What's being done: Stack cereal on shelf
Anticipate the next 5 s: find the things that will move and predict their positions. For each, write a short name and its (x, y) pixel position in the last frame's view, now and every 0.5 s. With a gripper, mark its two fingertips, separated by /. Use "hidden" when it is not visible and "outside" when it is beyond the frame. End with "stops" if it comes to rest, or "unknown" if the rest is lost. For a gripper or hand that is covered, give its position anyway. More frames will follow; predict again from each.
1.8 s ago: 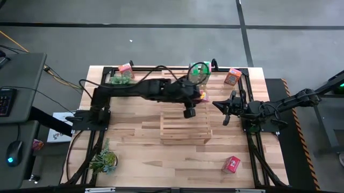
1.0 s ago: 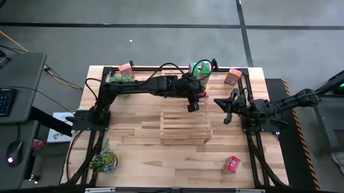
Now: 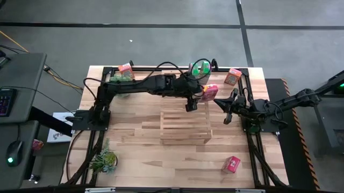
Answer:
robot's left gripper: (197, 86)/(199, 97) (184, 80)/(187, 92) (176, 87)/(180, 99) (171, 100)/(174, 110) (170, 100)/(174, 110) (170, 100)/(174, 110) (170, 100)/(174, 110) (170, 100)/(174, 110) (170, 101)/(173, 111) (167, 99)/(170, 110) (167, 99)/(170, 108)
robot's right gripper: (214, 100)/(214, 100) (213, 110)/(213, 110) (219, 96)/(219, 96) (215, 94)/(215, 94) (216, 93)/(216, 93) (212, 102)/(212, 102) (213, 95)/(213, 95) (208, 93)/(208, 93) (210, 91)/(210, 91) (206, 111)/(206, 111) (202, 105)/(202, 105)

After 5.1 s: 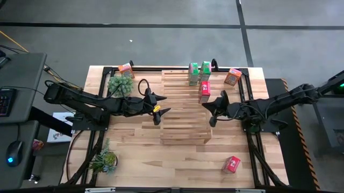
orange cereal box: (126, 71) (126, 71) (126, 71) (126, 71) (126, 71) (126, 71) (126, 71) (126, 71) (126, 71) (125, 70) (132, 64)
robot's left gripper: (167, 99)/(170, 108) (167, 99)/(170, 108) (166, 99)/(169, 109) (157, 100)/(161, 111) (147, 82)/(153, 91) (127, 63)/(136, 67) (123, 62)/(131, 68) (122, 64)/(129, 70) (122, 66)/(129, 72) (121, 67)/(125, 70) (128, 58)/(132, 60)
robot's right gripper: (202, 104)/(202, 104) (203, 97)/(203, 97) (202, 102)/(202, 102) (207, 109)/(207, 109) (208, 107)/(208, 107) (208, 105)/(208, 105) stops

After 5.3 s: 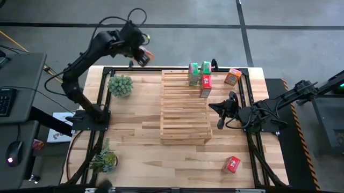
orange cereal box: (144, 57) (172, 95) (190, 114) (192, 115) (189, 114) (189, 115) (189, 115) (189, 115) (191, 115) (193, 115) (194, 115)
robot's left gripper: (139, 52)/(142, 55) (169, 91)/(170, 96) (187, 110)/(187, 116) (192, 107)/(191, 114) (192, 105)/(191, 115) (189, 98)/(189, 109) (170, 108)/(170, 109) (174, 117)/(174, 117) (181, 114)/(181, 114) (188, 110)/(188, 110) (183, 102)/(183, 102)

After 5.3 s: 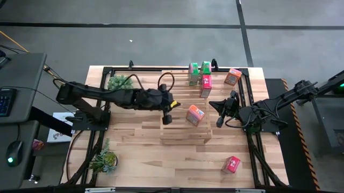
robot's left gripper: (180, 104)/(180, 104) (181, 110)/(181, 110) (172, 112)/(172, 112) (184, 120)/(184, 120) (187, 115)/(187, 115) (190, 111)/(190, 111) (187, 107)/(187, 107) (186, 121)/(186, 121) (193, 118)/(193, 118) (193, 112)/(193, 112) (192, 114)/(192, 114)
robot's right gripper: (209, 102)/(209, 102) (209, 103)/(209, 103) (209, 104)/(209, 104) (205, 110)/(205, 110) (204, 113)/(204, 113) stops

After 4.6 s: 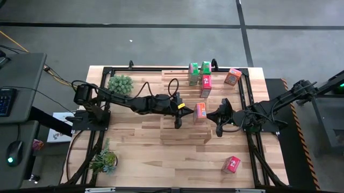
robot's left gripper: (193, 112)/(193, 112) (191, 116)/(191, 116) (191, 115)/(191, 115) (193, 114)/(193, 114) (193, 112)/(193, 112) (194, 114)/(194, 114) (193, 114)/(193, 114) (176, 101)/(176, 101) (151, 96)/(151, 96) stops
robot's right gripper: (204, 116)/(204, 116) (208, 112)/(208, 112) (210, 111)/(210, 111) (209, 110)/(209, 110) (209, 109)/(209, 109) (208, 109)/(208, 109) (208, 109)/(208, 109) (208, 109)/(208, 109) (208, 109)/(208, 109) (211, 102)/(211, 102) (224, 78)/(225, 78)

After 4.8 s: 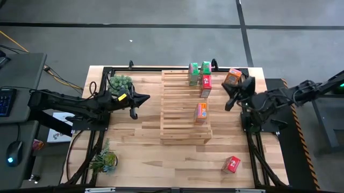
robot's right gripper: (221, 84)/(222, 84) (233, 73)/(240, 71) (231, 75)/(241, 70) (228, 75)/(237, 71) (229, 75)/(238, 71) (226, 76)/(235, 73) (223, 75)/(232, 73) (224, 73)/(233, 69) (225, 73)/(233, 69) (224, 75)/(232, 71) (224, 77)/(231, 73)

